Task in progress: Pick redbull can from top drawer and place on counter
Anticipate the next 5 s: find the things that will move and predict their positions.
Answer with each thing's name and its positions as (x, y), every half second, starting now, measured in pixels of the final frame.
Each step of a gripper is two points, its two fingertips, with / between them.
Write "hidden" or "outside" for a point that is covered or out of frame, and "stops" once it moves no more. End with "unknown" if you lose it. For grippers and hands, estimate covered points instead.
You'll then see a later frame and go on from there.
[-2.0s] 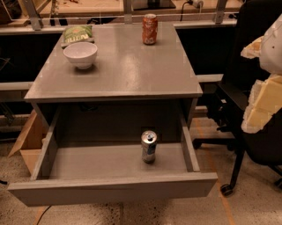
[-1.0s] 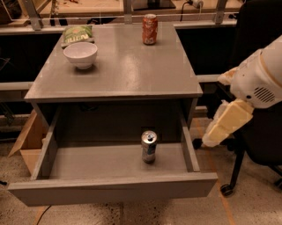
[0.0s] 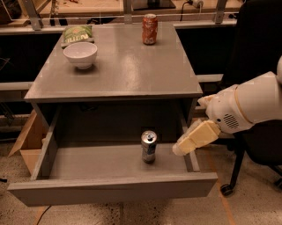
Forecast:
silver and blue Red Bull can: (149, 147) (149, 147) (149, 147) (149, 147) (149, 147) (149, 147) (149, 147) (148, 148) (152, 143) (160, 135) (167, 127)
robot gripper with yellow padded fingers: (176, 151)/(199, 101) (164, 157)/(185, 110) (153, 162)/(174, 116) (146, 161)/(167, 118) (141, 160)/(162, 120) (137, 160)/(158, 122) (134, 158)/(152, 127) (137, 151)/(148, 133) (143, 142)/(152, 128) (151, 133)/(160, 119) (159, 124)/(167, 110)

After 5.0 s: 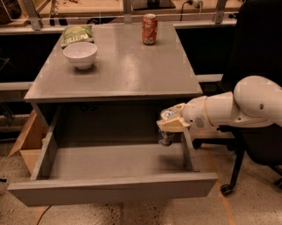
silver and blue Red Bull can: (167, 127) (169, 107) (171, 87) (169, 73) (167, 58) (163, 60) (159, 61) (155, 64) (152, 67) stops
robot gripper with yellow padded fingers: (159, 124)/(167, 110) (159, 104)/(167, 89) (160, 84)/(167, 69) (158, 69)/(165, 53) (155, 54)/(163, 37) (151, 54)/(160, 39) (148, 55)/(156, 40) (145, 57)/(153, 43) (142, 59)/(151, 47) (141, 60)/(150, 47) (140, 61)/(149, 48)

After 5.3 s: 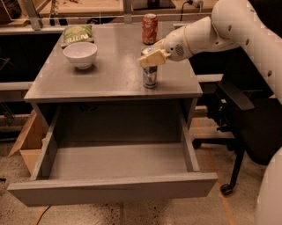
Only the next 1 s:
robot gripper with yellow padded fingers: (139, 62)/(148, 48) (138, 70)/(152, 46) (139, 75)/(155, 44)

